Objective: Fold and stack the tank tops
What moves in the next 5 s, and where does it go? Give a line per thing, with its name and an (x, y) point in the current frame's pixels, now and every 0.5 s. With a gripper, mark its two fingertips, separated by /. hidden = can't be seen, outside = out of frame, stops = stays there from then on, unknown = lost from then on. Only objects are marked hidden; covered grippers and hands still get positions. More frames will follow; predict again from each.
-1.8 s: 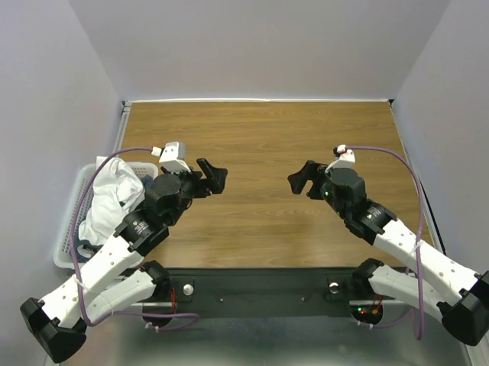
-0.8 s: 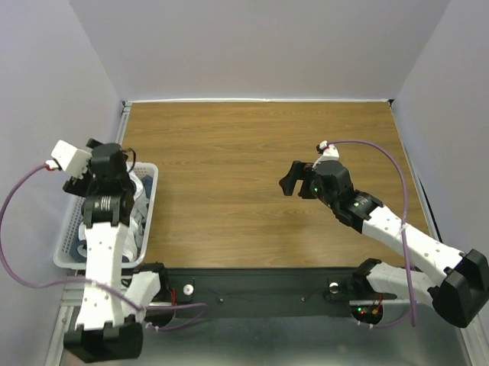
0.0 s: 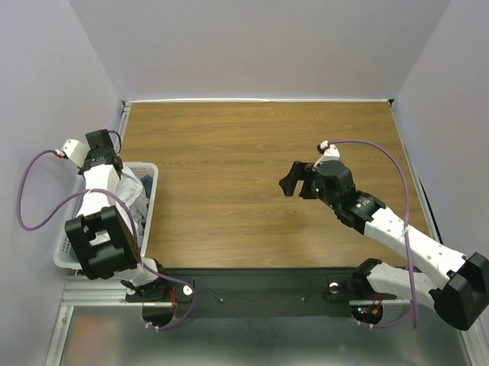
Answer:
white tank top with navy trim: (115, 200) (114, 192) (131, 148) (258, 152) (289, 206) (292, 213) (282, 200) (265, 178) stops
robot's left gripper: (104, 177)/(104, 177) (93, 156)/(93, 156) (125, 95)/(125, 95) (229, 104)/(230, 104) (225, 153)/(240, 150) (248, 226)/(267, 226) (238, 190)/(238, 190) (225, 117)/(240, 113) (216, 188)/(227, 184) (230, 214)/(241, 211) (234, 218)/(244, 215)
robot's right gripper: (280, 181)/(304, 181) (279, 181)/(302, 181) (275, 168)/(299, 168) (288, 146)/(313, 149) (301, 179)/(326, 184) (306, 196)/(331, 202) (304, 191)/(327, 198) (282, 193)/(302, 198) (312, 180)/(332, 189) (319, 191)/(337, 199) (320, 193)/(338, 201)

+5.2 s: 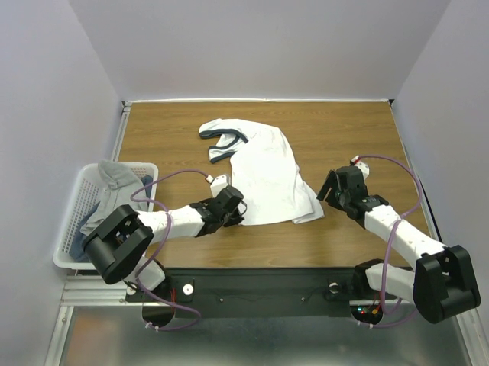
white tank top with navy trim: (264, 174) (257, 169) (257, 169) (257, 169) (257, 169) (256, 146) (249, 112) (254, 128) (252, 105) (264, 83) (260, 148)
robot's left gripper: (239, 217)/(241, 216) (219, 190)/(219, 190) (221, 191)/(221, 191) (221, 191)/(221, 191) (219, 190)/(219, 190) (193, 118)/(193, 118) (139, 62)/(139, 62) (141, 42)/(141, 42) (185, 1)/(185, 1) (172, 21)/(172, 21) (201, 181)/(201, 181)
robot's right gripper: (320, 193)/(338, 201) (315, 207)/(329, 213) (297, 221)/(309, 225) (292, 221)/(301, 224) (299, 220)/(299, 220) (333, 124)/(333, 124) (385, 37)/(385, 37) (383, 15)/(383, 15) (337, 17)/(337, 17) (376, 12)/(376, 12) (336, 172)/(336, 172)

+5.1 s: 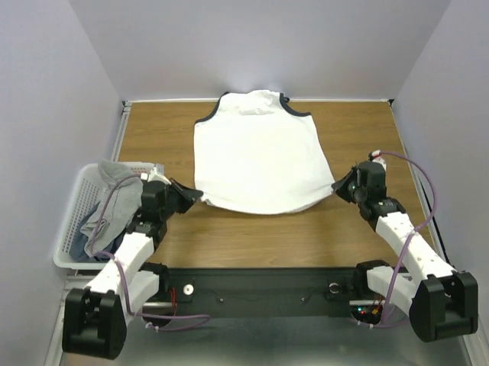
white tank top with navy trim: (260, 156) (259, 168) (268, 167) (269, 173) stops
robot's left gripper: (200, 191)/(200, 191) (201, 209)/(201, 209) (208, 216)/(208, 216) (216, 233)/(216, 233) (214, 219)/(222, 214) (196, 160)/(205, 154) (189, 147)/(197, 143) (190, 146)/(198, 143) (191, 146)/(198, 142) (191, 146)/(198, 142) (192, 159)/(199, 155)
robot's right gripper: (333, 184)/(333, 184) (335, 212)/(335, 212) (357, 207)/(357, 207) (351, 202)/(358, 211) (329, 193)/(339, 201) (250, 204)/(260, 204) (207, 236)/(213, 234) (206, 243)/(211, 241) (208, 241)/(213, 238) (209, 244)/(217, 240) (227, 250)/(227, 250)

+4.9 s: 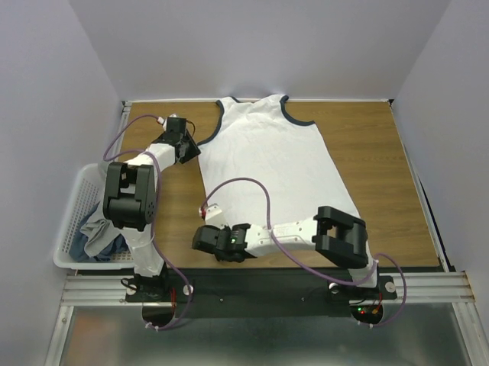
white tank top with navy trim: (270, 175) (275, 176) (275, 177) (275, 177) (260, 182) (247, 185) (253, 185) stops
robot's left gripper: (192, 157)/(199, 153) (196, 163)/(204, 157) (197, 163)/(204, 159) (198, 160)/(200, 159) (183, 153)/(184, 153) (183, 149)/(183, 149) (209, 145)/(209, 145) (218, 147)/(219, 147) (217, 148)/(226, 144) (221, 133)/(231, 128) (250, 183)/(259, 181)
robot's right gripper: (222, 247)/(222, 247) (229, 253)/(229, 253) (231, 254)/(231, 254) (231, 255)/(231, 255) (212, 268)/(212, 268) (205, 264)/(205, 264) (233, 256)/(233, 256) (246, 256)/(246, 256) (244, 255)/(255, 251) (278, 195)/(289, 195) (292, 150)/(303, 152)

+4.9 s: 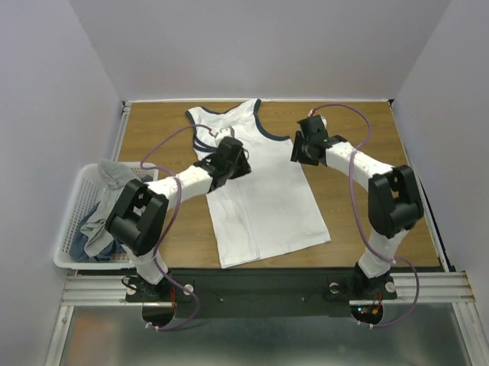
robot's left gripper: (241, 170)/(250, 167) (259, 208)/(269, 206) (242, 211)/(250, 208) (210, 171)/(218, 166) (217, 154)/(225, 151) (230, 140)/(239, 138) (231, 135)/(244, 133) (269, 172)/(278, 172) (278, 230)/(285, 232) (273, 247)/(280, 248) (267, 260)/(274, 261)
robot's right gripper: (294, 158)/(305, 160) (289, 139)/(300, 140) (291, 142)/(295, 142) (297, 147)/(300, 148) (305, 162)/(308, 163) (304, 157)/(311, 160) (303, 139)/(319, 146) (305, 144)/(322, 151) (305, 150)/(322, 156) (305, 150)/(322, 156) (308, 147)/(326, 153)

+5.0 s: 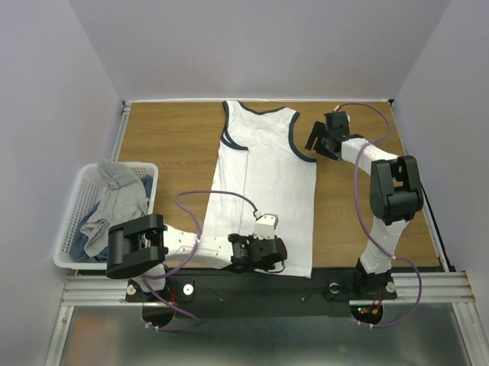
robot's left gripper: (267, 260)/(274, 261) (280, 259)/(292, 263) (304, 274)/(316, 282) (306, 275)/(318, 284) (308, 276)/(310, 277) (305, 269)/(305, 269) (307, 266)/(307, 266) (302, 267)/(302, 267) (301, 267)/(301, 267) (292, 268)/(292, 268) (273, 267)/(273, 267)
robot's right gripper: (309, 147)/(326, 153) (316, 159)/(331, 164) (318, 159)/(331, 164) (317, 159)/(330, 164) (316, 160)/(328, 164) (315, 160)/(326, 164) (315, 168)/(323, 171) (314, 165)/(320, 167) (316, 163)/(318, 164) (314, 162)/(314, 162) (295, 149)/(295, 149)

